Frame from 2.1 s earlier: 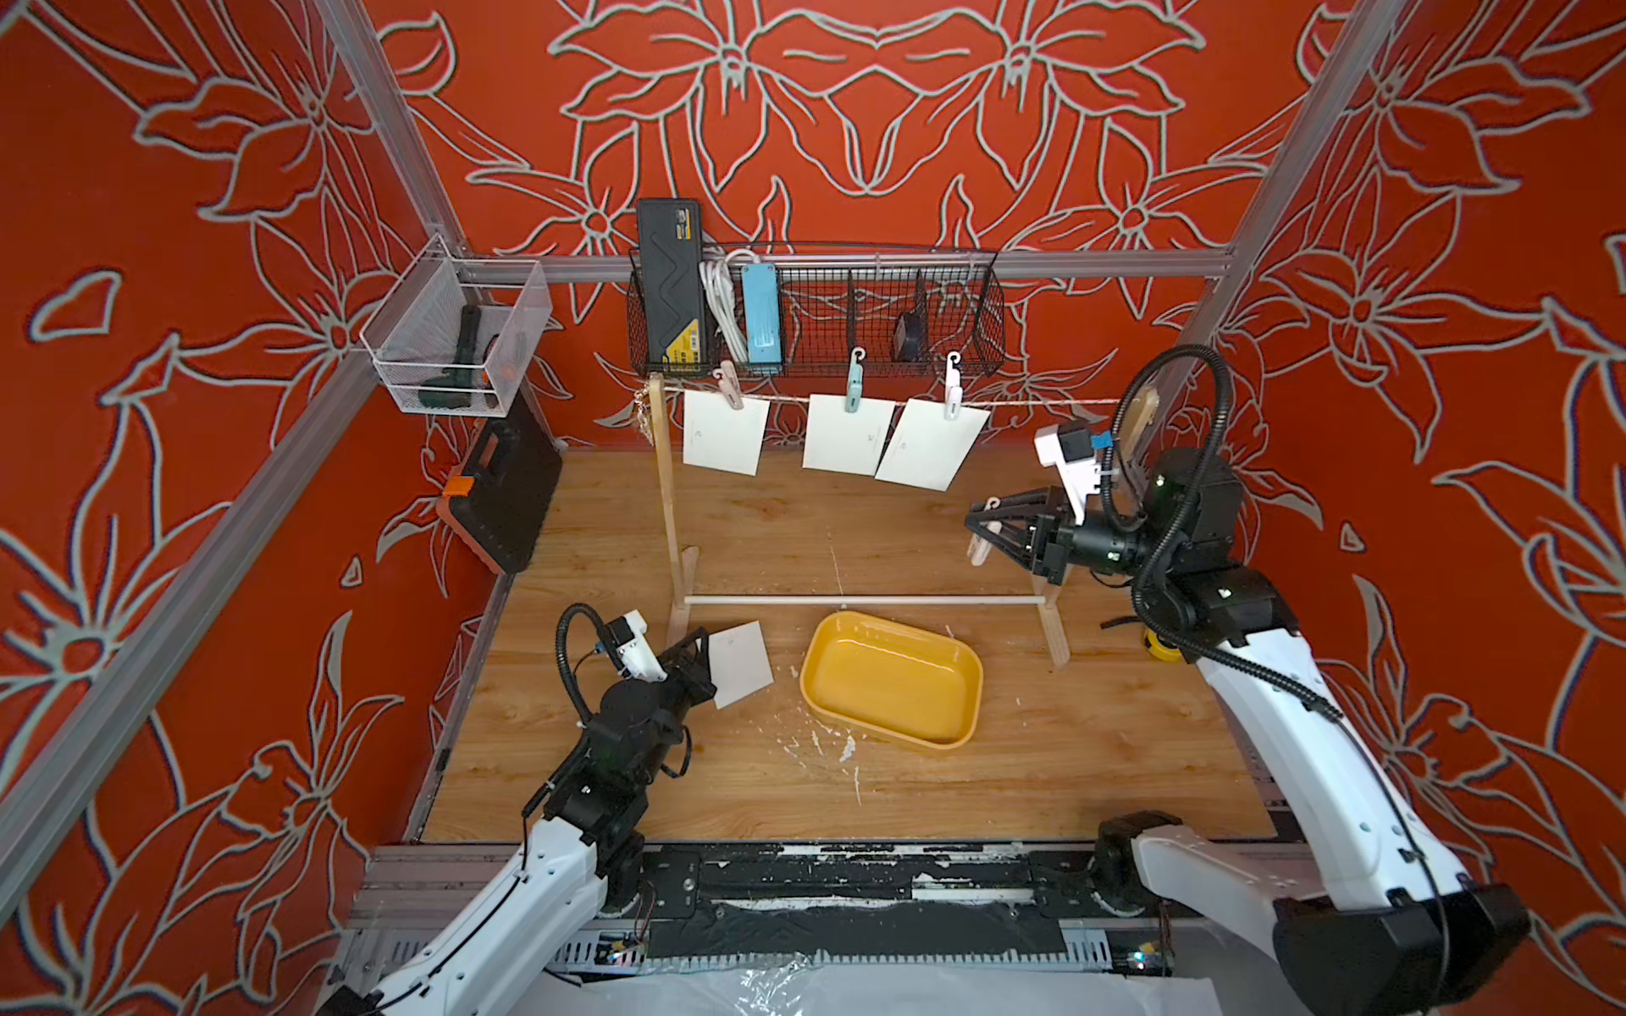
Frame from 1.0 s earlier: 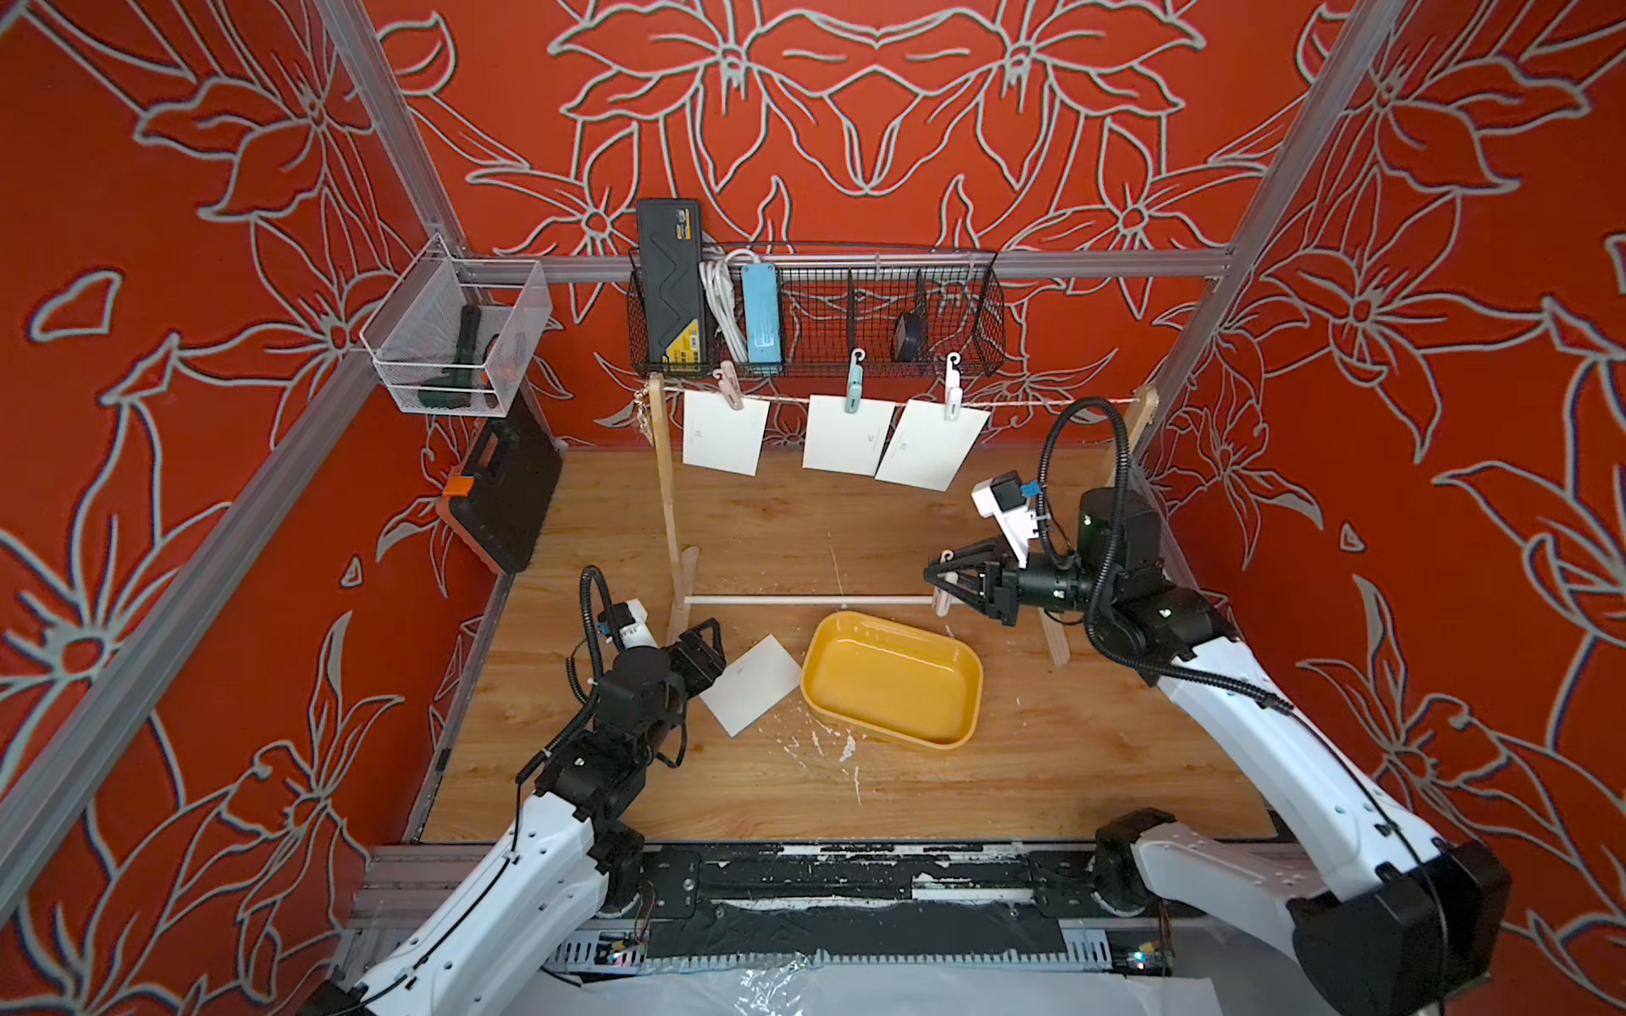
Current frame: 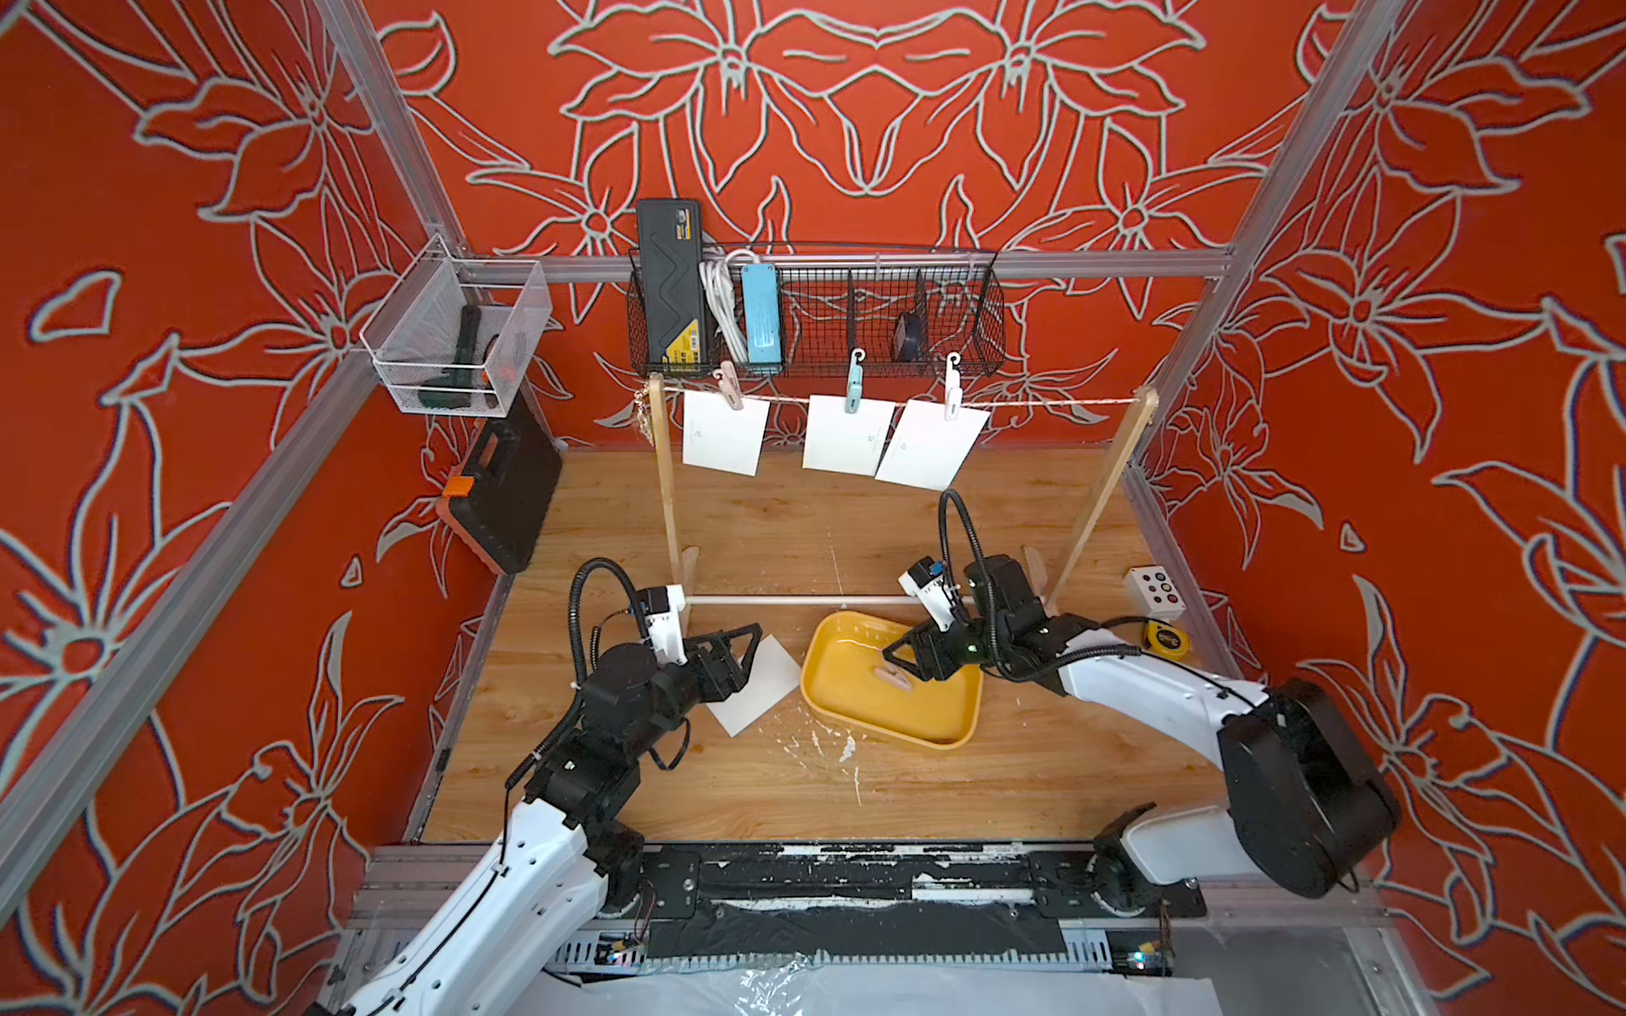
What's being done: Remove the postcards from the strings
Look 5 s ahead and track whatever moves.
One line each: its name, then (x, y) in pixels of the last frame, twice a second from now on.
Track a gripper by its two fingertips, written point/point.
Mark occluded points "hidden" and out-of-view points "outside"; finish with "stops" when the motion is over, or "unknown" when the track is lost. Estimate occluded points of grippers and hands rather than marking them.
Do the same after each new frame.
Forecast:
robot's left gripper: (726, 634)/(759, 629) (750, 633)/(782, 632) (796, 620)/(828, 628) (852, 589)/(881, 596) (912, 535)/(935, 541) (931, 505)/(955, 511) (924, 488)/(948, 495) (926, 472)/(945, 482) (925, 491)/(936, 497) (929, 497)/(936, 502) (926, 500)/(943, 514)
robot's right gripper: (885, 653)/(905, 640) (904, 631)/(928, 609) (937, 600)/(968, 563) (946, 583)/(979, 542) (961, 584)/(994, 539) (964, 595)/(993, 546) (964, 601)/(989, 551) stops

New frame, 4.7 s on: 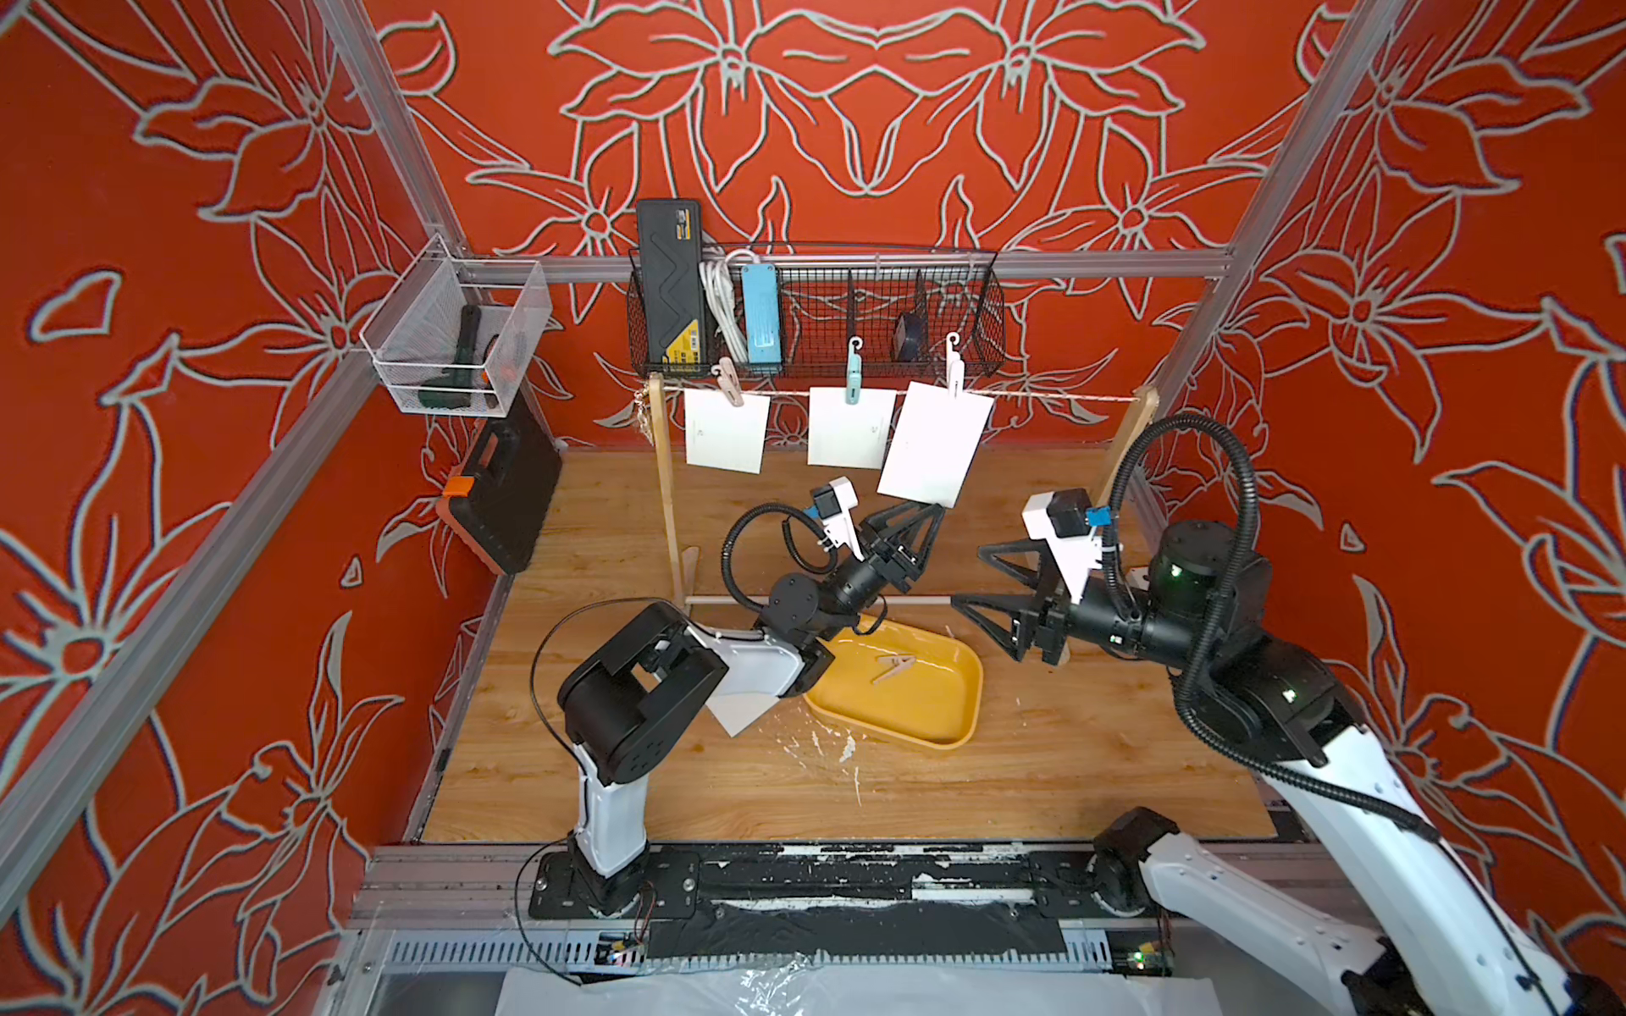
white postcard: (935, 444) (935, 442) (937, 455) (936, 463) (932, 465) (934, 459) (935, 457) (935, 458) (935, 460) (938, 462) (936, 479)
robot's right gripper: (952, 596)/(978, 553) (953, 594)/(979, 551) (953, 587)/(981, 545) (950, 459)/(988, 415) (958, 368)/(981, 343) (941, 361)/(953, 348) (940, 369)/(943, 356) (940, 370)/(942, 359) (938, 374)/(940, 364) (938, 370)/(940, 364) (939, 356)/(941, 351)

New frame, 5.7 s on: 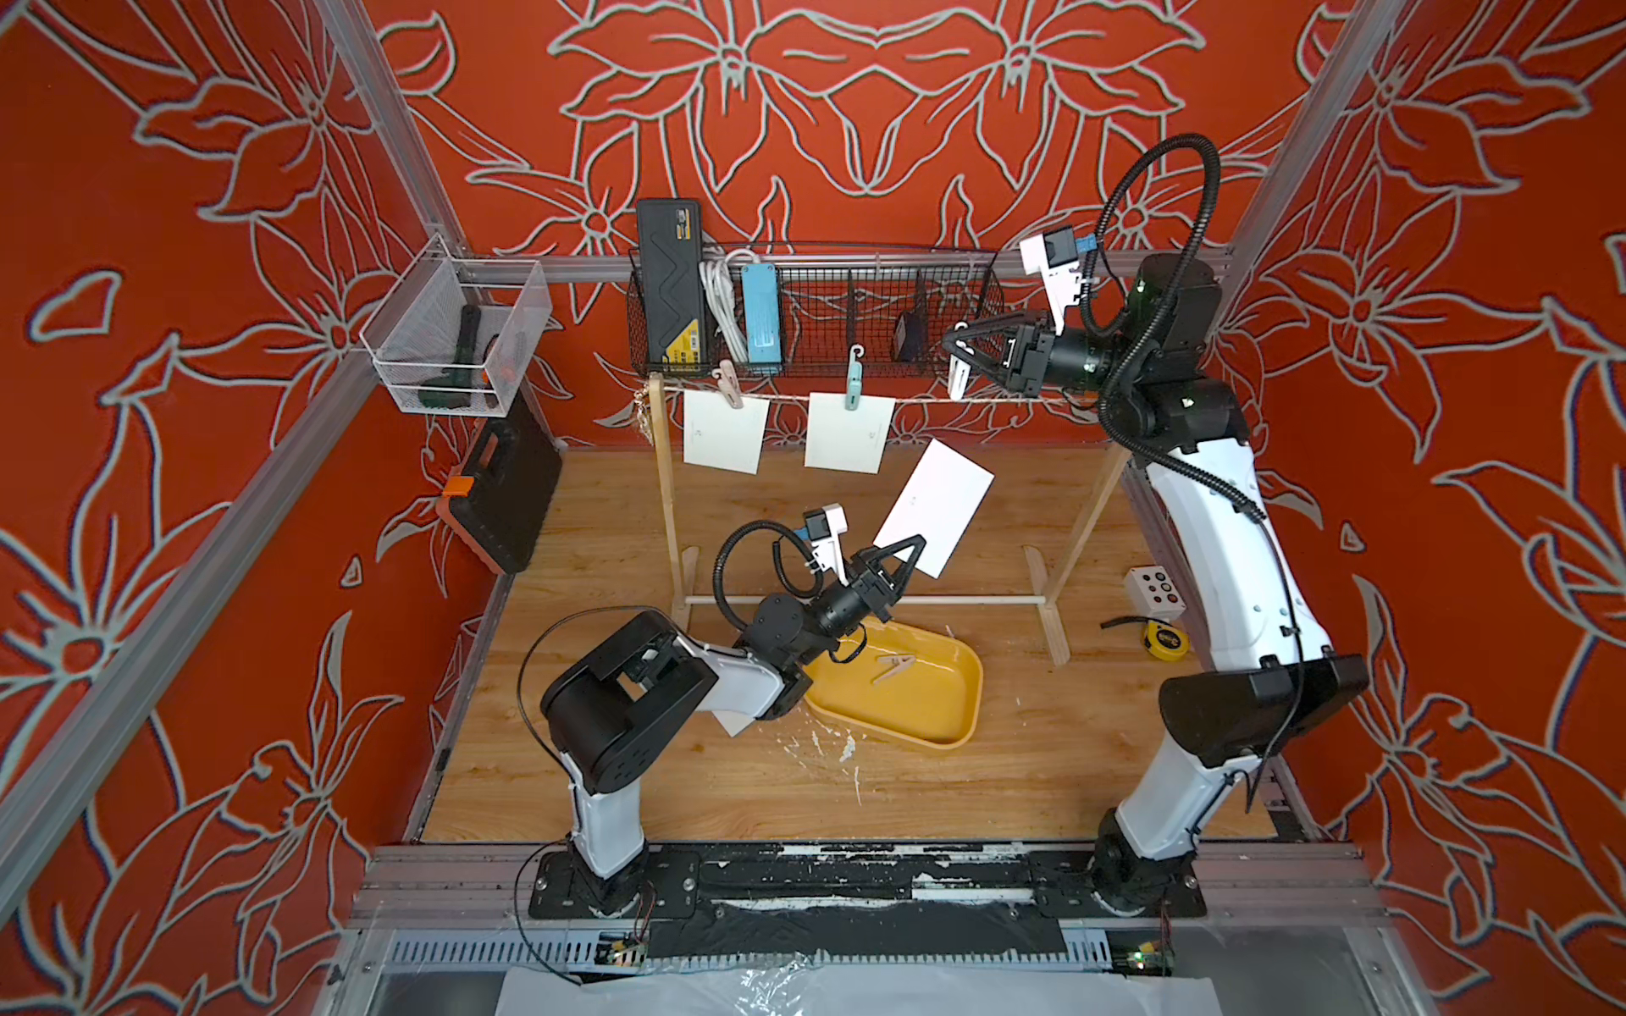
white postcard: (932, 508) (894, 552) (823, 605) (763, 644) (739, 658) (733, 671) (734, 682) (738, 691) stops
white clothespin: (960, 363) (961, 360) (974, 368) (971, 429) (949, 522) (933, 584) (914, 624) (897, 653) (879, 669) stops
robot's left gripper: (922, 540)/(923, 541) (885, 587)/(886, 587) (798, 607)/(798, 608) (741, 629)/(742, 629) (714, 637)/(716, 636) (712, 647)/(713, 646) (692, 672)/(722, 647) (687, 670)/(730, 644) (684, 662)/(730, 640) (710, 626)/(751, 617) (776, 588)/(809, 584)
robot's right gripper: (945, 339)/(948, 334) (947, 335)/(950, 329) (960, 334)/(963, 327) (959, 395)/(961, 386) (929, 511)/(933, 503) (911, 571)/(916, 565) (893, 604)/(899, 599) (872, 634)/(880, 629) (865, 649)/(881, 640) (875, 633)/(897, 615) (911, 620)/(948, 581)

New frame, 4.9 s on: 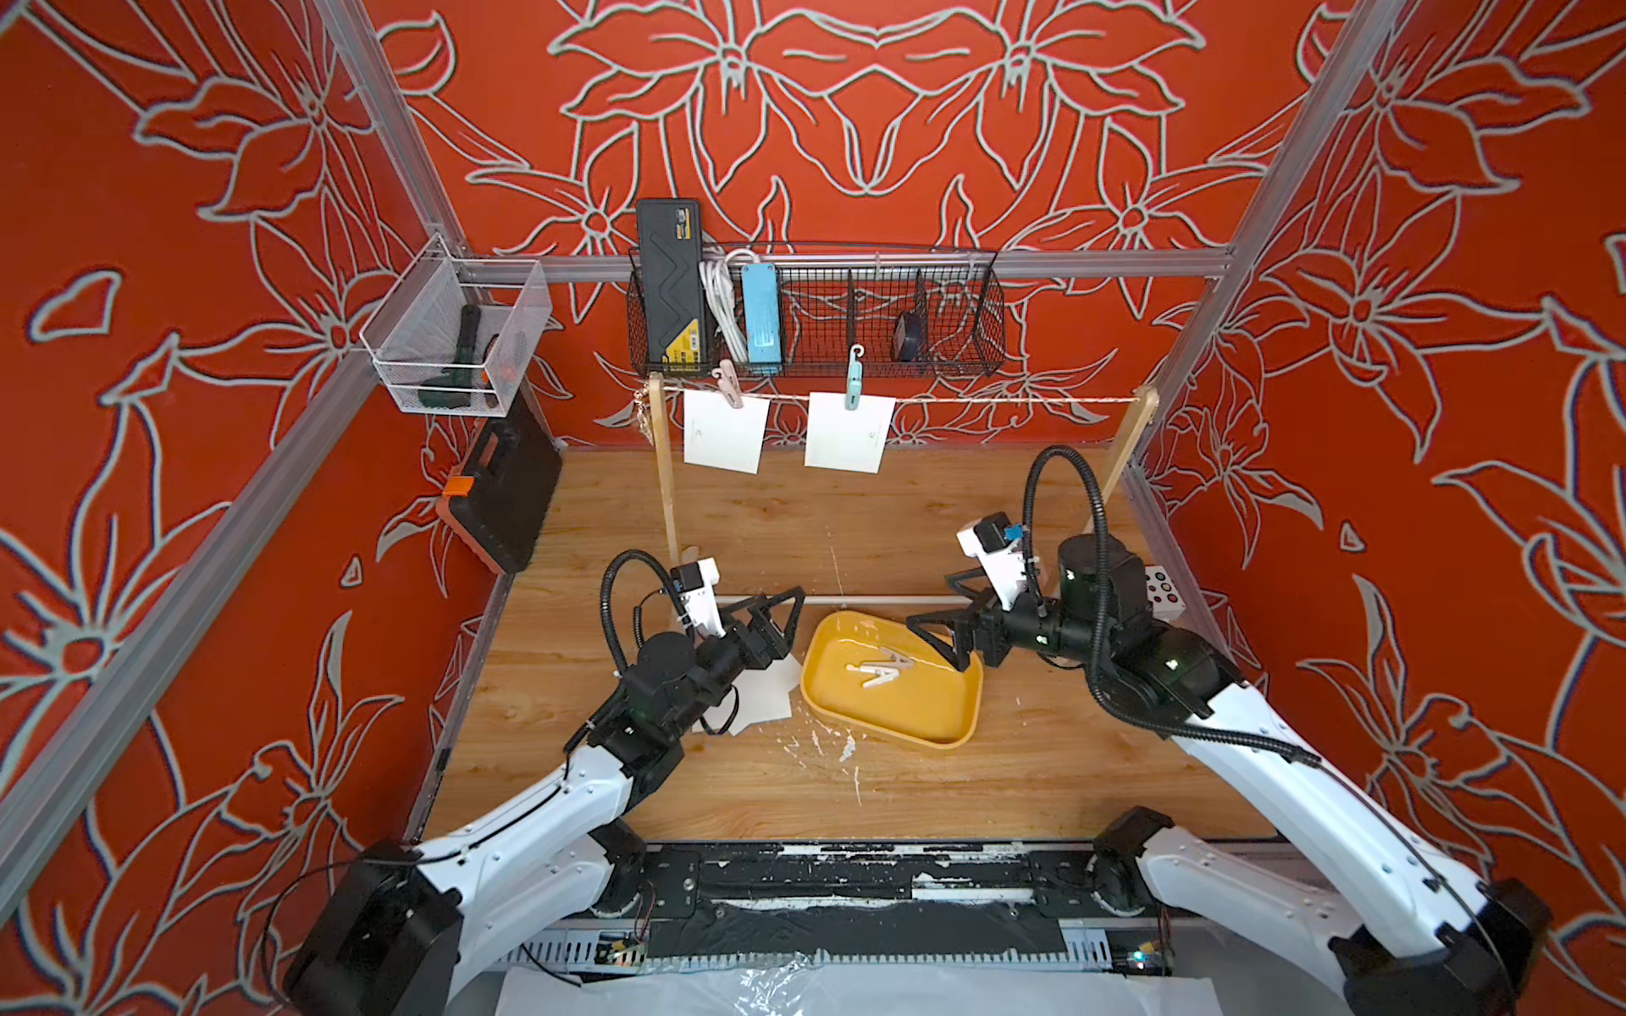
robot's left gripper: (767, 597)/(802, 592) (828, 542)/(856, 540) (862, 501)/(887, 495) (859, 458)/(881, 454) (857, 456)/(876, 459) (854, 469)/(867, 473) (854, 492)/(861, 495) stops
robot's right gripper: (908, 621)/(945, 583) (922, 626)/(958, 585) (927, 629)/(960, 582) (928, 636)/(959, 586) (923, 633)/(954, 586) (922, 631)/(953, 585) (920, 626)/(950, 582) (917, 618)/(948, 573) (899, 529)/(933, 480) (876, 385)/(907, 353) (858, 355)/(876, 341)

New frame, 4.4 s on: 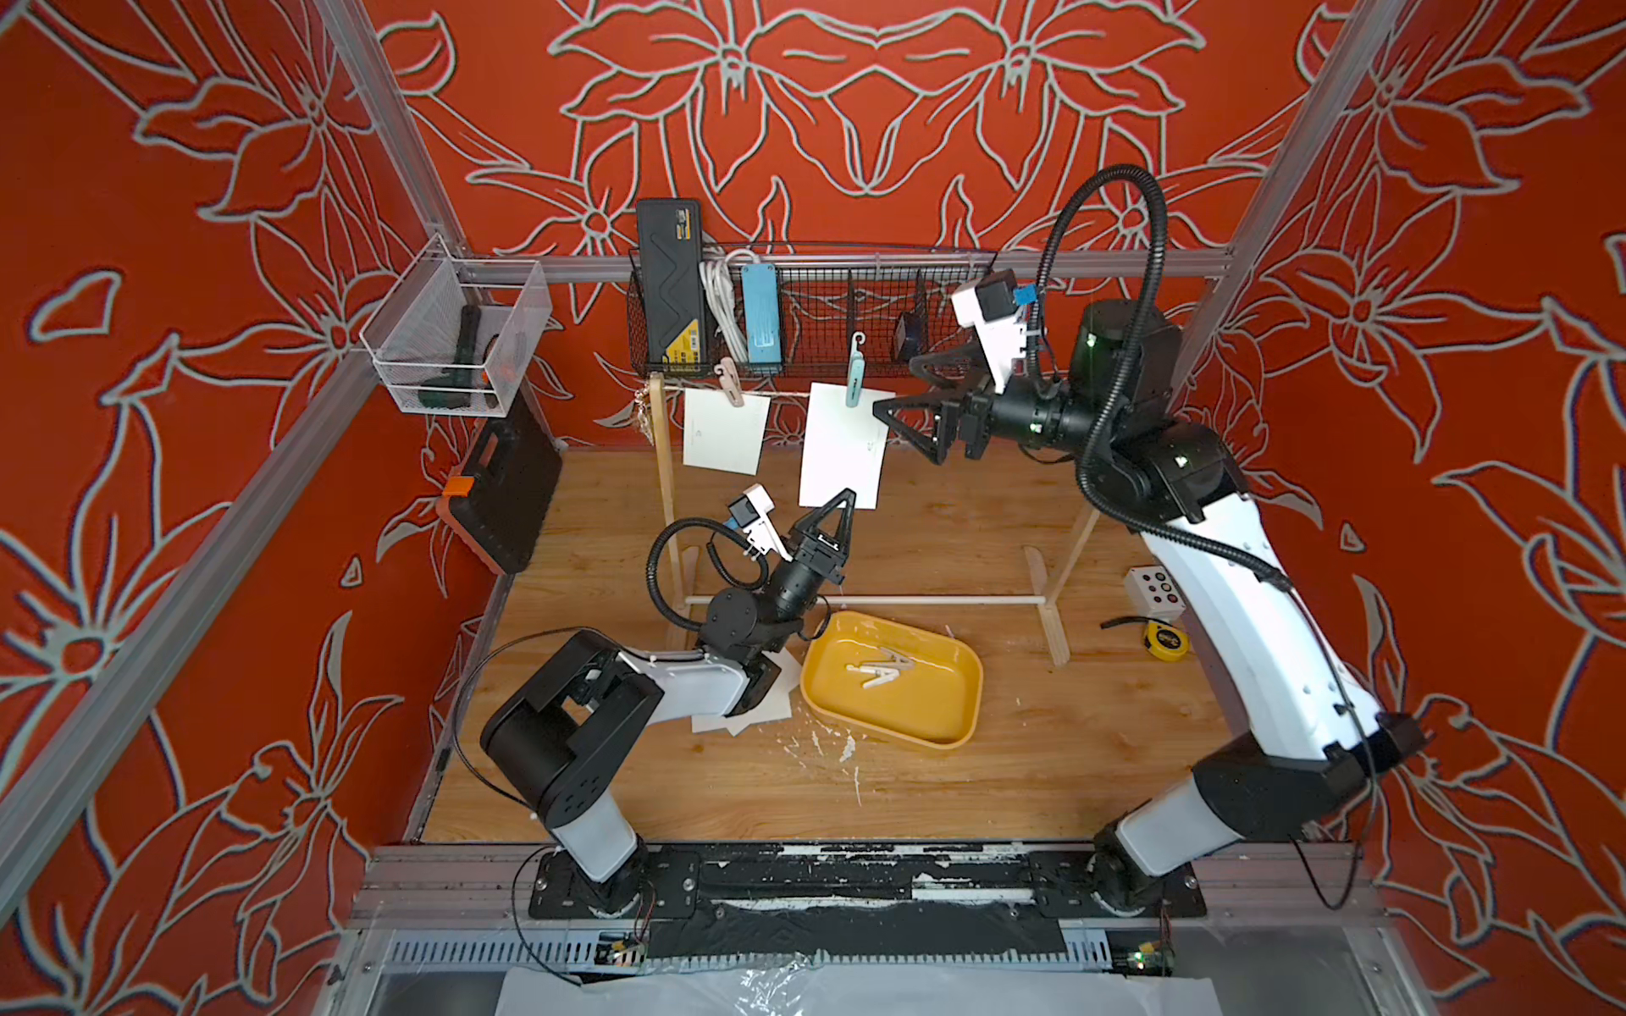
white postcard: (846, 444) (846, 442) (846, 444) (849, 450) (849, 450) (849, 450) (849, 450) (850, 454) (844, 467) (831, 501) (801, 532)
robot's left gripper: (853, 493)/(854, 494) (853, 491)/(854, 491) (854, 491)/(855, 492) (858, 495)/(859, 495) (860, 496)/(860, 496) (858, 495)/(859, 495) (858, 495)/(859, 495) (858, 495)/(859, 496) (858, 512)/(859, 512) (844, 544)/(845, 544) (814, 581)/(815, 581)
robot's right gripper: (877, 406)/(910, 366) (860, 353)/(882, 337) (853, 358)/(863, 343) (846, 363)/(854, 349) (841, 372)/(851, 358) (842, 373)/(846, 363) (840, 370)/(843, 364) (840, 366)/(842, 362) (842, 354)/(845, 350) (848, 344)/(853, 339) (863, 342)/(868, 335)

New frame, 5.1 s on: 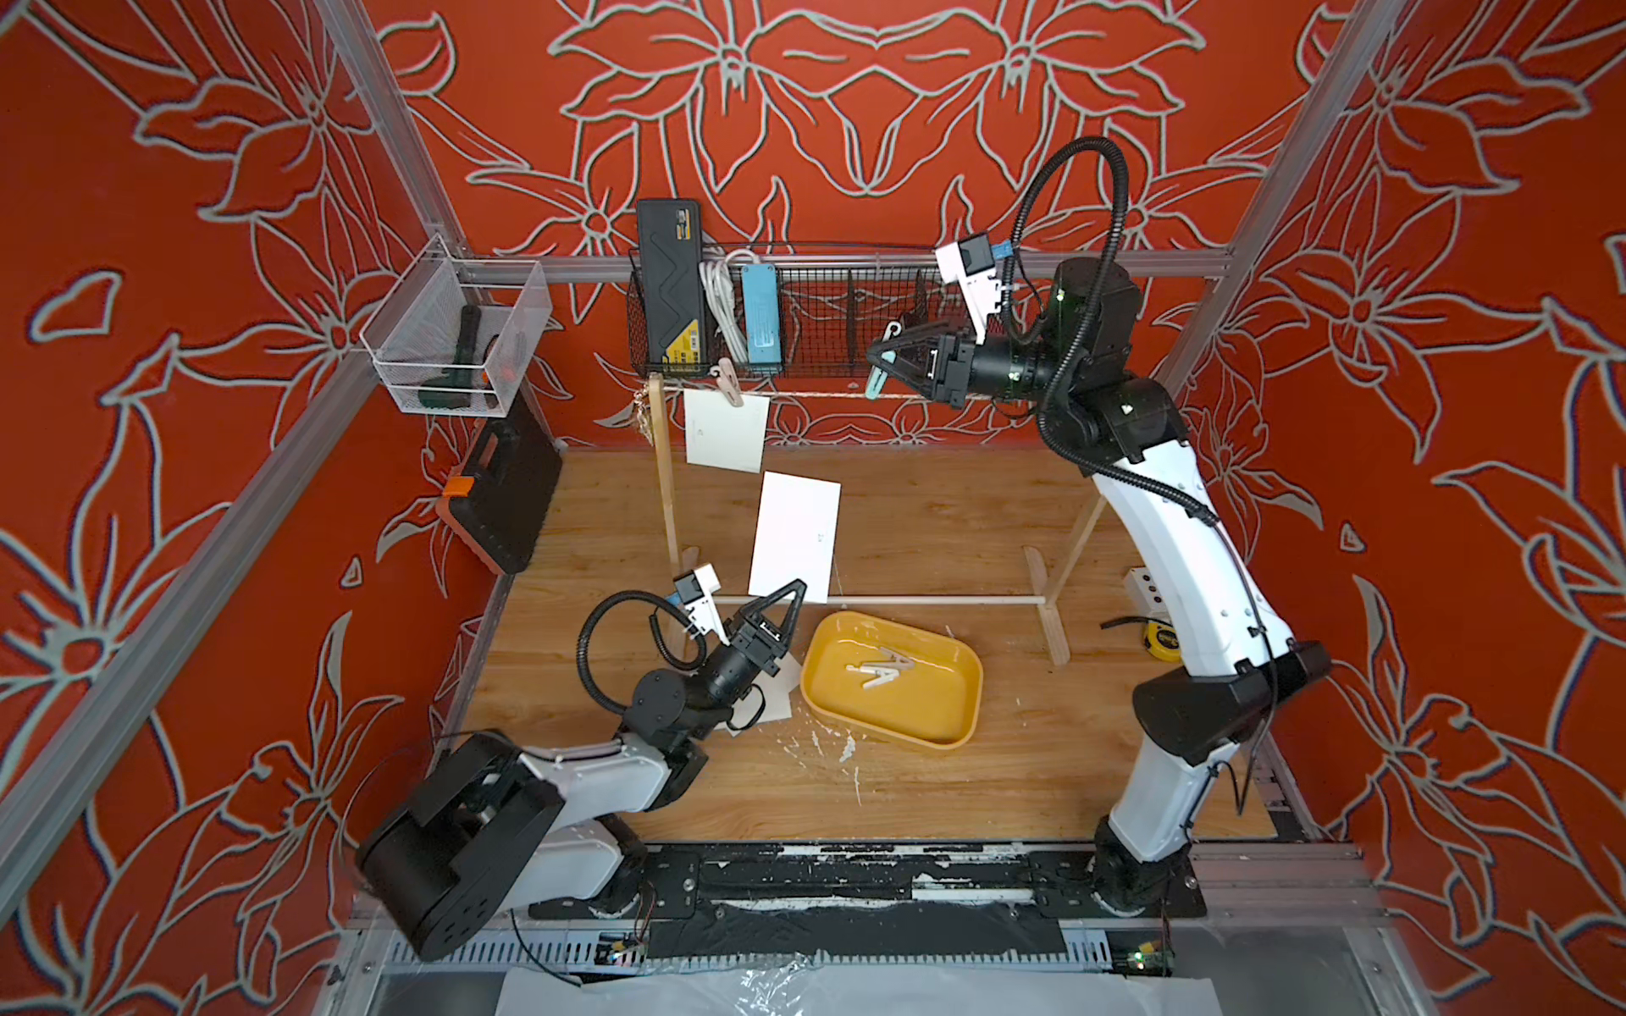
white postcard: (795, 538) (749, 579) (746, 606) (743, 635) (747, 659) stops
teal clothespin: (882, 363) (915, 396) (919, 473) (922, 554) (912, 621) (901, 652) (893, 679) (884, 703) stops
robot's left gripper: (803, 584)/(803, 585) (757, 624)/(758, 625) (756, 648)/(757, 647) (747, 672)/(749, 671) (743, 693)/(750, 688) (720, 719)/(749, 692) (733, 709)/(760, 685) (754, 644)/(779, 627) (735, 560)/(760, 549) (740, 495)/(751, 482) (750, 459)/(764, 458)
robot's right gripper: (868, 352)/(873, 345) (901, 387)/(905, 377) (910, 461)/(915, 452) (909, 545)/(915, 538) (898, 617)/(905, 613) (887, 639)/(896, 635) (882, 656)/(903, 649) (891, 628)/(920, 612) (893, 618)/(923, 591) stops

